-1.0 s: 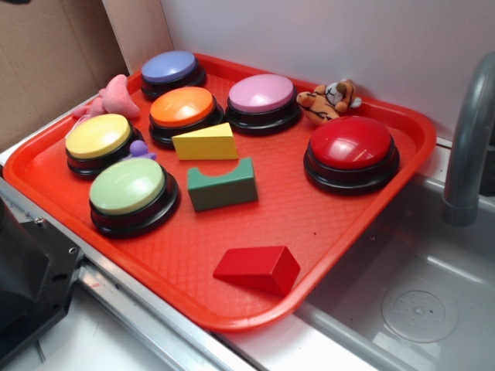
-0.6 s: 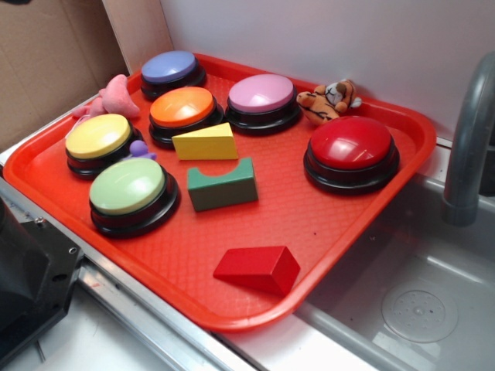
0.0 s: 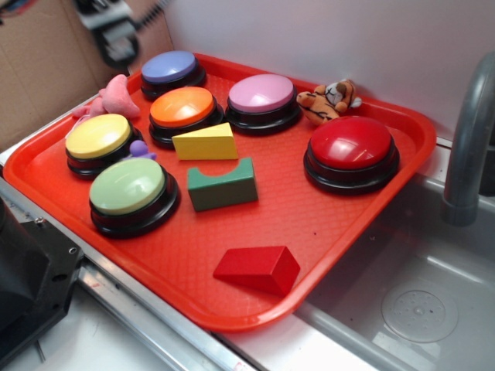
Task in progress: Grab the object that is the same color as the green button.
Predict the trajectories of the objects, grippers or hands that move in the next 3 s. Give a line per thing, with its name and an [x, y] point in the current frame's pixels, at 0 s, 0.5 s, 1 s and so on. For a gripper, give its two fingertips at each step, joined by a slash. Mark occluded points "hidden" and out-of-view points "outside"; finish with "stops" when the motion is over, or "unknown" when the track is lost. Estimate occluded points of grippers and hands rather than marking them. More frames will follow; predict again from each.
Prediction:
green arch block: [222, 185] [223, 186] [228, 186] [212, 158] [180, 112] [149, 66] [130, 38]
robot's right gripper: [109, 28]/[131, 57] [208, 100]/[227, 135] [246, 162]/[263, 200] [248, 189]/[263, 219] [240, 186]/[254, 209] [203, 112]/[223, 129] [144, 33]/[171, 41]

